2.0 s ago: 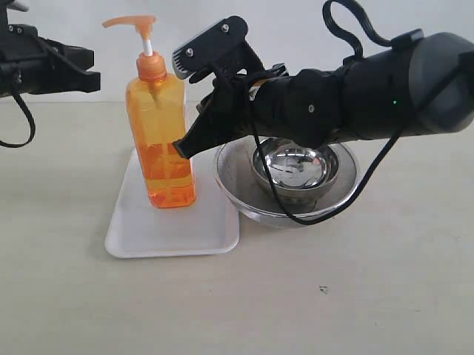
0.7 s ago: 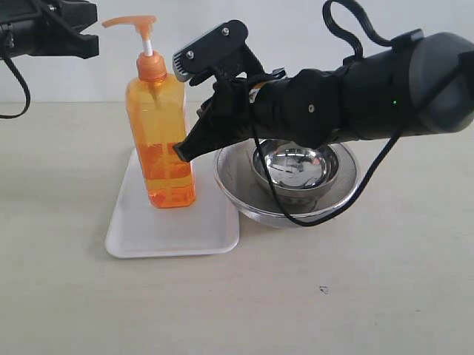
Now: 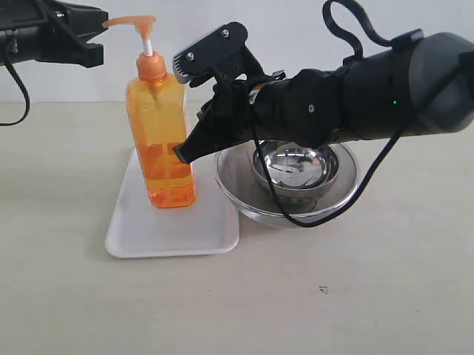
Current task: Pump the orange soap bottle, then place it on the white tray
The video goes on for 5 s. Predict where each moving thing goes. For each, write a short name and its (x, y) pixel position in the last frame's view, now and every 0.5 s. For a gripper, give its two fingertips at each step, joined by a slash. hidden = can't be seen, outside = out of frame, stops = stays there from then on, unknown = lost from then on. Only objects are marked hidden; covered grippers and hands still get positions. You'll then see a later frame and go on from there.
robot's left gripper: (104, 18)/(107, 19) (100, 9)/(103, 11) (89, 19)/(92, 20) (87, 16)/(91, 17) (101, 20)/(104, 21) (111, 28)/(114, 30) (96, 27)/(99, 29) (98, 1)/(101, 2) (101, 3)/(104, 4) (104, 5)/(106, 6) (114, 27)/(116, 28)
robot's right gripper: (201, 116)/(202, 116) (201, 116)/(202, 116) (201, 116)/(202, 115) (192, 113)/(192, 112) (189, 106)/(189, 106) stops

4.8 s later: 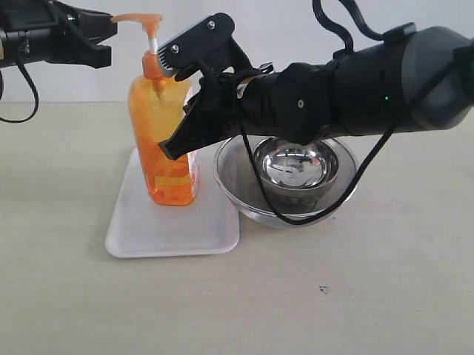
robot's left gripper: (114, 23)/(116, 25) (87, 14)/(90, 15) (43, 34)/(47, 35) (68, 94)/(71, 95) (105, 119)/(108, 120) (119, 123)/(122, 123) (125, 121)/(127, 122) (126, 123)/(128, 124) (96, 103)/(99, 104) (72, 112)/(75, 113) (39, 123)/(43, 124)
robot's right gripper: (189, 109)/(189, 109) (189, 109)/(189, 109) (233, 82)/(234, 81) (222, 94)/(222, 94) (203, 111)/(203, 110) (189, 92)/(190, 92) (190, 94)/(190, 93) (189, 93)/(190, 93) (214, 71)/(215, 71) (231, 68)/(232, 67) (275, 79)/(276, 78)

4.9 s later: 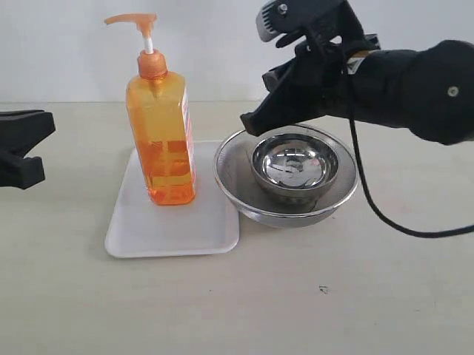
robot's left gripper: (45, 117)/(48, 118) (6, 122)/(10, 123) outside stops
robot's right gripper: (267, 79)/(268, 78) (310, 74)/(311, 73) (324, 67)/(324, 67) (324, 67)/(324, 67) (324, 66)/(325, 65) (460, 25)/(462, 25) outside outside outside outside outside

